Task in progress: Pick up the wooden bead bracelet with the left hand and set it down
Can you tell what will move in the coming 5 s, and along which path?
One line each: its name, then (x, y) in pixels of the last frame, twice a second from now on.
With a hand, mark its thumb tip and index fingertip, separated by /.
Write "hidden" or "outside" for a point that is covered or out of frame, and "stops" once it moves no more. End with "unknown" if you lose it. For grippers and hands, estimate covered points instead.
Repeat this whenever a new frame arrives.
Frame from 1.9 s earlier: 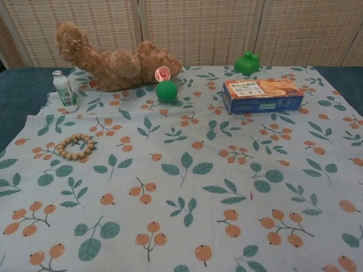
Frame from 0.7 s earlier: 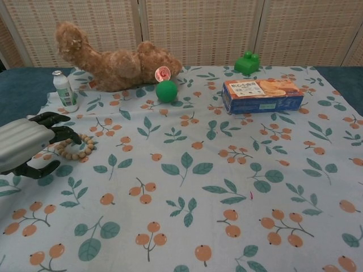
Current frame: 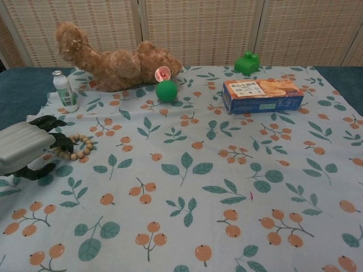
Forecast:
wooden bead bracelet: (73, 147) (72, 147) (68, 147) (63, 141) (56, 125) (46, 109) (51, 79) (50, 71) (53, 72) (52, 82) (53, 87)
left robot hand: (54, 164)/(72, 152) (57, 162)/(70, 153) (58, 157)/(66, 149) (58, 142)/(63, 135) (58, 119)/(62, 116) (47, 100)/(52, 101) (52, 69)/(52, 71) (49, 60)/(49, 58) (35, 51)/(54, 56) (31, 56)/(54, 66) (43, 65)/(55, 73)

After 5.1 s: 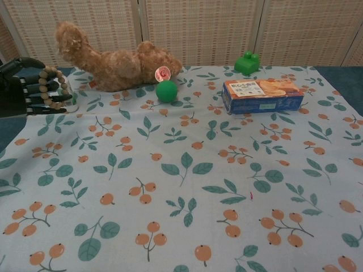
wooden bead bracelet: (54, 88) (54, 88) (55, 88) (57, 88) (61, 91) (61, 95) (60, 97) stops
left robot hand: (45, 67)/(56, 74) (47, 69)/(57, 74) (44, 73)/(57, 75) (40, 77)/(59, 74) (42, 73)/(66, 78) (43, 68)/(66, 83) (50, 73)/(65, 85) (52, 79)/(63, 86) (52, 83)/(62, 87) (54, 87)/(64, 84) (47, 78)/(70, 86)

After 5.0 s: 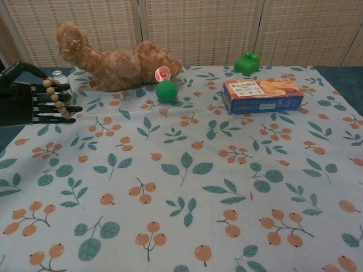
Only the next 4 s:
wooden bead bracelet: (59, 99) (60, 100) (67, 103) (70, 104) (68, 107) (67, 110) (68, 112) (78, 136) (87, 161)
left robot hand: (47, 78)/(70, 86) (51, 84)/(74, 89) (58, 85)/(84, 92) (57, 75)/(84, 92) (59, 90)/(76, 95) (58, 100)/(72, 99) (59, 109)/(78, 106) (58, 140)/(82, 142) (67, 150)/(88, 133)

